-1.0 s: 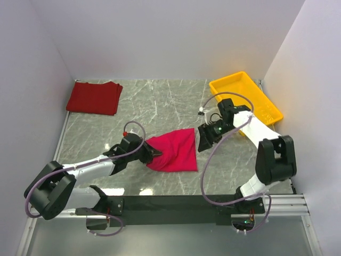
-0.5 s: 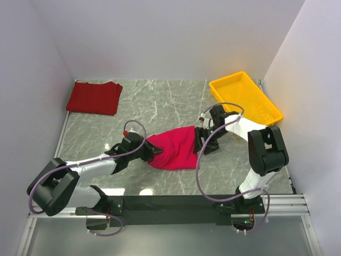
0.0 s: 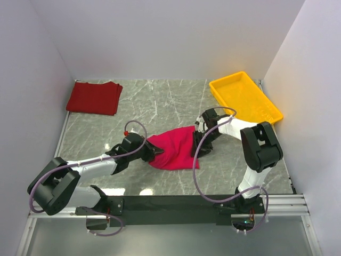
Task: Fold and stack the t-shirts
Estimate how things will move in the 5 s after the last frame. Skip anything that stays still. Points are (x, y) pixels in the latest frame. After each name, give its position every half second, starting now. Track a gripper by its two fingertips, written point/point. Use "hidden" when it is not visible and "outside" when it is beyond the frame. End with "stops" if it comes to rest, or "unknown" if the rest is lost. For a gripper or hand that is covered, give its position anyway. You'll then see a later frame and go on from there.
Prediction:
bright pink-red t-shirt: (176, 149) (182, 149) (195, 150) (196, 149) (197, 149) (197, 149) (190, 146) (181, 145) (166, 139) (139, 124) (121, 109)
robot's left gripper: (163, 151)/(163, 151) (166, 156)/(166, 156) (179, 157)/(179, 157) (166, 150)/(177, 145) (164, 150)/(173, 144) (174, 144)/(174, 143) (168, 136)/(168, 136) (159, 136)/(159, 136) (146, 129)/(146, 129) (120, 108)/(120, 108) (104, 92)/(104, 92)
robot's right gripper: (191, 157)/(196, 157) (204, 156)/(204, 156) (219, 155)/(219, 155) (218, 144)/(225, 143) (216, 142)/(223, 138) (217, 142)/(223, 138) (216, 142)/(223, 138) (216, 142)/(222, 138) (215, 141)/(222, 137) (213, 140)/(219, 137) (211, 140)/(217, 138)

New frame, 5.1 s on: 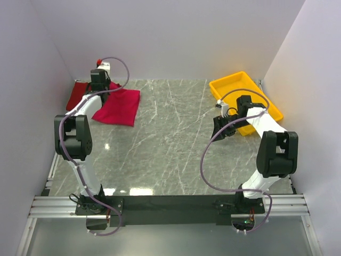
bright pink-red t-shirt: (118, 106) (105, 94) (100, 92) (95, 92) (92, 93) stops
robot's left gripper: (102, 89)/(102, 89) (88, 74)/(88, 74) (80, 74)/(80, 74) (77, 75)/(77, 75) (59, 67)/(74, 65) (74, 70)/(84, 67) (102, 91)/(102, 91) (106, 101)/(107, 101) (84, 85)/(98, 77) (79, 128)/(95, 119) (86, 139)/(102, 130)
robot's right gripper: (211, 140)/(217, 138) (211, 140)/(217, 138) (210, 141)/(216, 139) (210, 141)/(216, 139) (210, 141)/(216, 140) (209, 142)/(215, 140) (209, 143)/(215, 141) (210, 143)/(216, 141) (215, 140)/(223, 134) (229, 124)/(246, 119) (235, 122)/(255, 121)

